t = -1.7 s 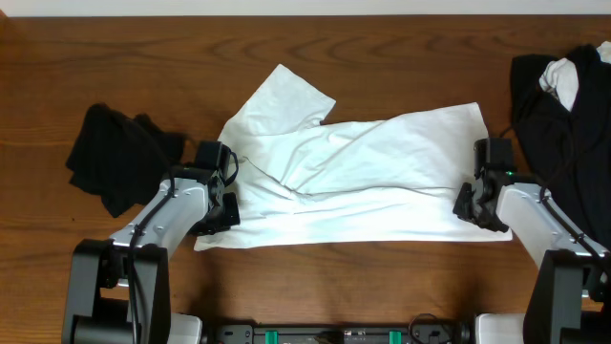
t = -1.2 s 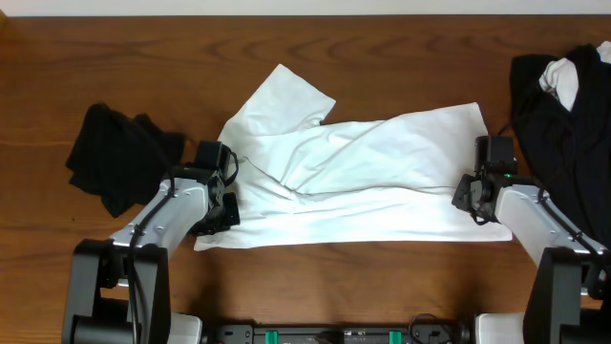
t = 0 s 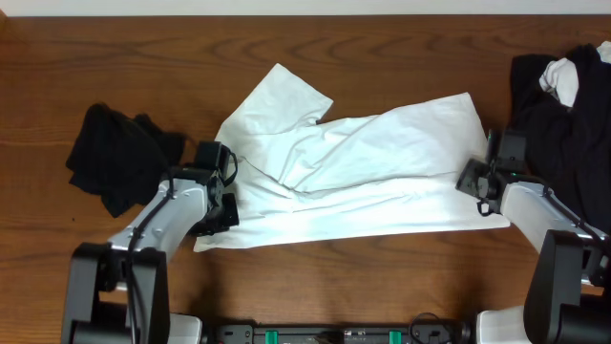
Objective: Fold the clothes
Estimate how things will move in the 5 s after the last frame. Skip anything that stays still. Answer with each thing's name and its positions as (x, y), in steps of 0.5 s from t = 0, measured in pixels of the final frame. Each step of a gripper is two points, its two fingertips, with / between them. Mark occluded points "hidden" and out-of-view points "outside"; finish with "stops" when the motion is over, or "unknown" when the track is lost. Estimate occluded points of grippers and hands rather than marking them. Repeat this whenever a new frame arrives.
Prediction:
white t-shirt: (340, 170) (340, 170) (341, 172) (345, 180) (346, 182) (347, 183) (347, 183) (348, 184) (348, 190) stops
robot's left gripper: (213, 225)/(218, 224) (216, 204)/(225, 202) (234, 212)/(242, 210) (234, 231)/(243, 229) (232, 239)/(241, 237) (234, 223)/(243, 221) (235, 232)/(243, 230) (238, 235)/(247, 233) (249, 268)/(258, 264) (243, 255)/(251, 250) (239, 243)/(246, 237)
robot's right gripper: (469, 178)/(499, 190) (470, 186)/(502, 198) (466, 196)/(498, 207) (469, 223)/(501, 238) (469, 227)/(503, 246) (469, 227)/(504, 247) (469, 226)/(504, 247) (469, 226)/(503, 254) (468, 226)/(502, 260) (479, 226)/(509, 263) (486, 226)/(517, 263)

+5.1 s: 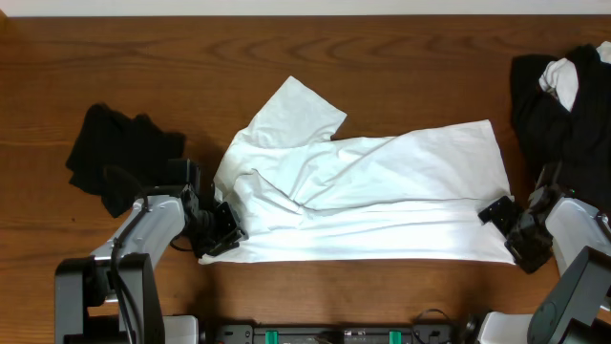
robot's left gripper: (238, 244)/(246, 238) (238, 244)/(246, 238) (235, 244)/(246, 237) (214, 245)/(228, 237) (193, 190)/(238, 181) (207, 106)/(249, 103) (223, 122)/(258, 122) (231, 129)/(256, 130) (242, 136)/(245, 136) (245, 126)/(246, 126) (245, 127)/(246, 127)
robot's right gripper: (486, 226)/(517, 263) (487, 225)/(520, 260) (496, 233)/(532, 268) (509, 219)/(547, 256) (482, 207)/(523, 234) (463, 197)/(506, 217) (462, 197)/(505, 218) (461, 199)/(504, 220) (468, 200)/(501, 215) (482, 147)/(511, 159) (472, 130)/(496, 139)

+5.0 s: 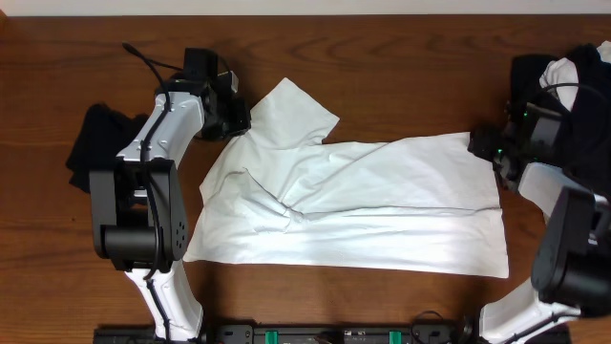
white t-shirt: (346, 198) (346, 198) (346, 198) (347, 198) (347, 205) (347, 214) (347, 220) (347, 224) stops
robot's left gripper: (245, 127)/(246, 127) (245, 127)/(246, 127) (245, 128)/(246, 128) (234, 128)/(234, 128) (219, 141)/(220, 141) (216, 161)/(217, 161) (219, 177)/(220, 176) (213, 198)/(214, 197) (214, 207)/(215, 206) (213, 218)/(216, 216) (211, 218)/(214, 217)
robot's right gripper: (472, 130)/(496, 139) (475, 132)/(485, 136) (477, 136)/(477, 136) (502, 136)/(502, 136) (517, 160)/(517, 160) (520, 176)/(520, 176) (518, 194)/(518, 194) (524, 202)/(524, 202) (522, 207)/(522, 207) (518, 211)/(519, 212) (516, 209)/(522, 213)

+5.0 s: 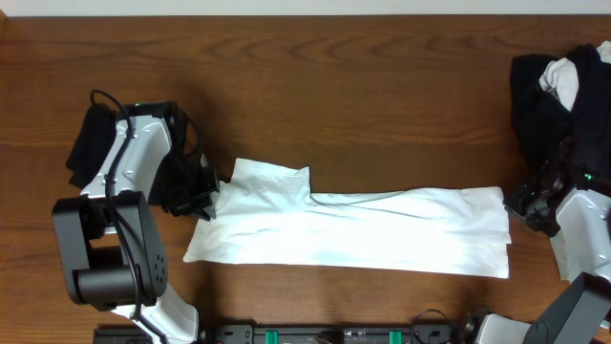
robot's left gripper: (211, 218)/(214, 217) (208, 222)/(216, 219) (207, 221)/(220, 216) (218, 177)/(231, 173) (225, 170)/(239, 167) (226, 181)/(241, 177) (242, 182)/(243, 182) (243, 181)/(243, 181) (226, 208)/(227, 208) (214, 196)/(230, 192) (225, 200)/(233, 198)
robot's right gripper: (516, 209)/(522, 213) (510, 209)/(515, 213) (490, 227)/(494, 231) (486, 232)/(490, 236) stops

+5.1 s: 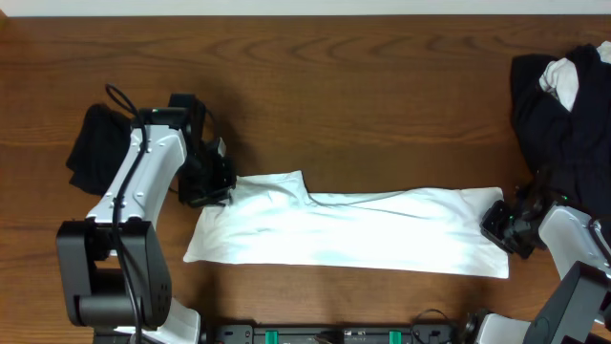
robot's left gripper: (229, 203)/(231, 202) (219, 222)/(220, 222) (204, 218)/(205, 218) (213, 200)/(226, 196) (235, 203)/(236, 202) (235, 222)/(236, 222) (215, 239)/(216, 239) (211, 246)/(217, 245) (222, 198)/(223, 198) (246, 218)/(247, 217) (245, 219)/(248, 219)

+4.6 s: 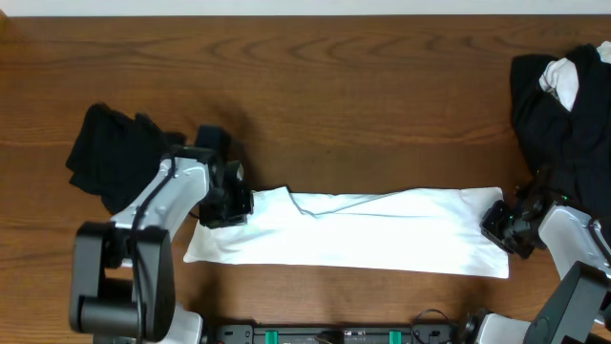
white t-shirt: (350, 229) (351, 230) (351, 231) (351, 231) (351, 231) (350, 231) (389, 220) (391, 217) (375, 217) (361, 218) (361, 219)
robot's left gripper: (245, 221)/(246, 221) (245, 219)/(248, 219) (245, 220)/(248, 219) (245, 220)/(248, 219) (245, 220)/(248, 219) (246, 221)/(247, 220) (245, 199)/(256, 197) stops
robot's right gripper: (485, 232)/(491, 236) (481, 225)/(502, 244) (499, 226)/(520, 251) (494, 229)/(513, 252) (485, 227)/(498, 243) (486, 236)/(486, 236) (532, 202)/(532, 202) (516, 198)/(516, 198) (449, 191)/(449, 191) (417, 203)/(417, 203) (391, 206)/(407, 209)

